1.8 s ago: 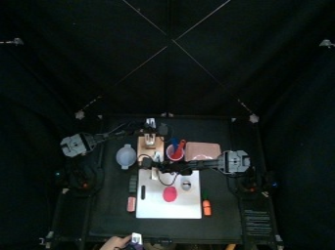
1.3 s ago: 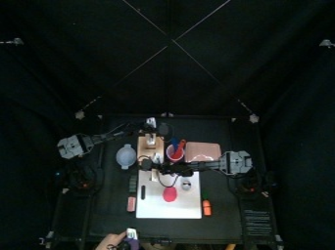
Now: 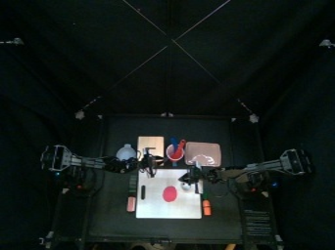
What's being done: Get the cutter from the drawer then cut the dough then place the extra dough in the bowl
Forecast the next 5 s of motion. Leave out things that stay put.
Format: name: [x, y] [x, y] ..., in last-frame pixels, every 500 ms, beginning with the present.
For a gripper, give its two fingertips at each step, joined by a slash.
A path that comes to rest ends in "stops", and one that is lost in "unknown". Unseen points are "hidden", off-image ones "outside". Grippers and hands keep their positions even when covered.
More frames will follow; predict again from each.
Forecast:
round cookie cutter: [186, 185] [186, 185] [186, 185] [184, 186] [179, 188] [174, 190] [171, 192] stops
left gripper: [164, 159]/[164, 158] [165, 166]/[164, 165] [164, 170]/[164, 169] [163, 170]/[163, 169] [162, 170]/[161, 168] [160, 169]/[160, 168] stops
right gripper: [178, 180]/[180, 178] [181, 184]/[183, 178] [183, 187]/[185, 180] [182, 189]/[184, 182] [178, 191]/[179, 185] [173, 193]/[174, 187] [170, 195]/[171, 188] stops

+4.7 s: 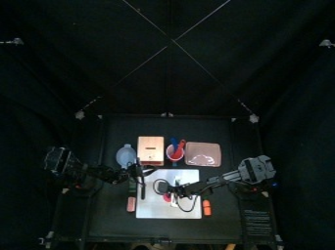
left gripper: [158, 169]/[158, 168] [158, 169]/[158, 168] [159, 170]/[158, 168] [163, 177]/[162, 176] [165, 190]/[166, 185] [166, 194]/[167, 186] [166, 192]/[167, 186] [165, 193]/[166, 187] [165, 195]/[165, 188] stops
right gripper: [169, 196]/[170, 189] [169, 196]/[170, 189] [169, 197]/[170, 188] [173, 198]/[174, 189] [176, 190]/[176, 185] [176, 187]/[176, 182] [176, 191]/[175, 186] [175, 194]/[175, 188] stops

